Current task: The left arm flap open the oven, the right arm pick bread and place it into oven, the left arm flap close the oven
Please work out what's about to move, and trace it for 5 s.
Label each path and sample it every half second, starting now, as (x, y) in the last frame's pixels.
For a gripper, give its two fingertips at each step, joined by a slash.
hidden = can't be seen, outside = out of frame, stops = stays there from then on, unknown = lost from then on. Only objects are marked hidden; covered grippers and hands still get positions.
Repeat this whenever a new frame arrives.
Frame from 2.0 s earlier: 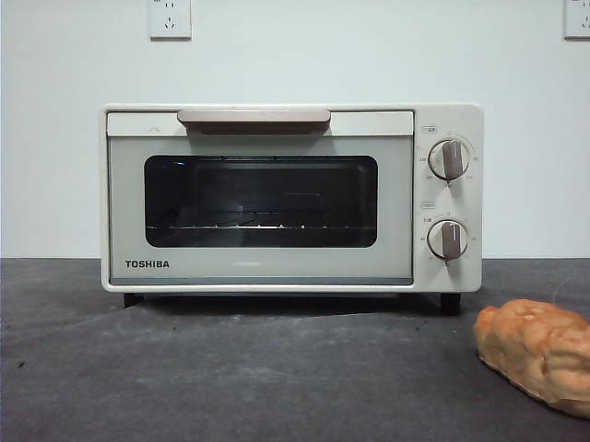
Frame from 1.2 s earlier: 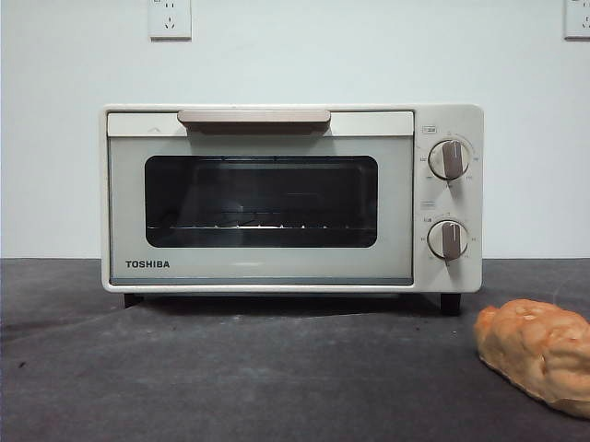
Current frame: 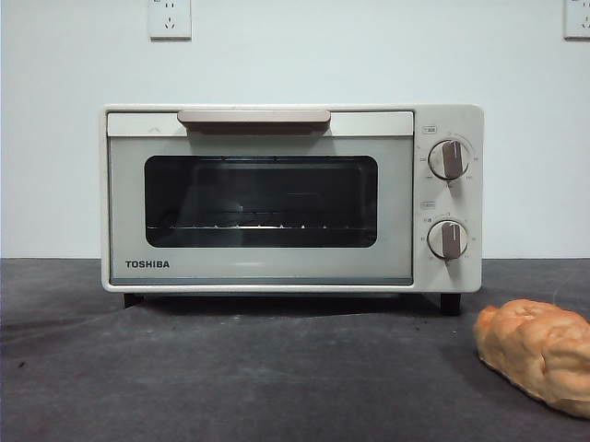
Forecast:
golden bread loaf: (542, 357) (542, 357) (542, 357) (541, 344) (544, 223) (553, 85) (557, 66) (557, 66) (554, 62) (551, 61) (546, 63)
oven door with glass window: (261, 197) (261, 197) (261, 197) (261, 197) (261, 197) (261, 197) (261, 197) (260, 198) (249, 221) (247, 310) (247, 311)
left gripper: outside outside outside outside outside (209, 62)/(215, 55) (237, 110)/(245, 107) (255, 116)/(263, 113) (232, 196)/(244, 190) (239, 180)/(251, 176) (141, 35)/(150, 29)
right gripper: outside (528, 127)/(588, 137) (509, 320)/(588, 315) (523, 338)/(575, 324) (530, 226)/(572, 218) (542, 90)/(583, 88) (549, 70)/(587, 70) (549, 70)/(587, 70) (545, 66)/(584, 66) (540, 64)/(580, 64) (532, 65)/(573, 65)

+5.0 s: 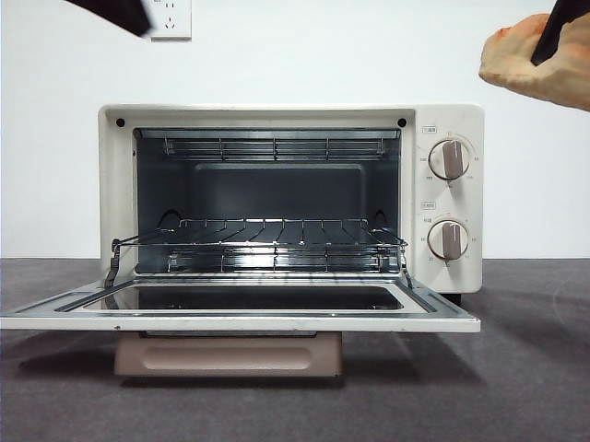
golden bread loaf: (548, 62) (510, 91) (326, 167) (311, 208) (302, 215) stops
left gripper: (141, 35)/(150, 29) outside outside outside outside outside outside outside outside (3, 229)/(11, 222) (19, 309)/(31, 300)
right gripper: (535, 64)/(575, 64) (481, 88)/(532, 89) (318, 136)/(358, 170) (303, 190)/(336, 206) (268, 186)/(350, 214) (283, 70)/(373, 117) (425, 0)/(481, 53) (498, 0)/(533, 54) stops

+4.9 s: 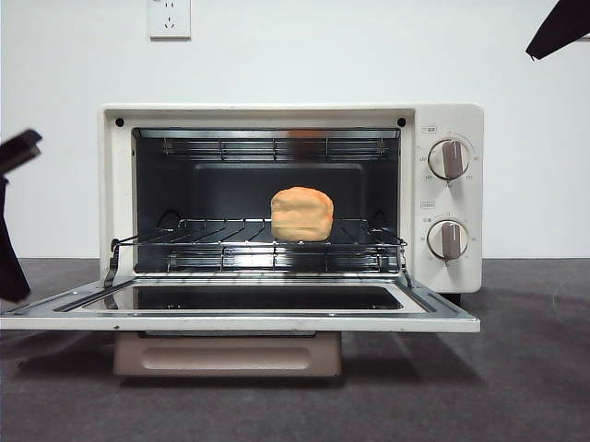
golden bread loaf: (302, 215) (302, 215) (303, 213) (306, 205) (306, 199) (305, 201) stops
oven door with glass window: (247, 311) (247, 311) (247, 304) (250, 267) (255, 216) (260, 203) (262, 197) stops
left gripper: (17, 301)/(29, 293) (28, 338)/(40, 330) (48, 336)/(60, 327) (70, 304)/(79, 294) (94, 262)/(101, 254) (98, 231)/(103, 223) (105, 171)/(111, 164) (112, 121)/(118, 114) outside outside outside
right gripper: (495, 0)/(530, 54) (495, 0)/(530, 54) (494, 0)/(529, 54) (494, 0)/(529, 54) (494, 0)/(529, 54) (492, 0)/(527, 53) (489, 0)/(524, 50) (481, 0)/(516, 45) (479, 0)/(514, 41) (457, 0)/(492, 25) (442, 0)/(477, 14)

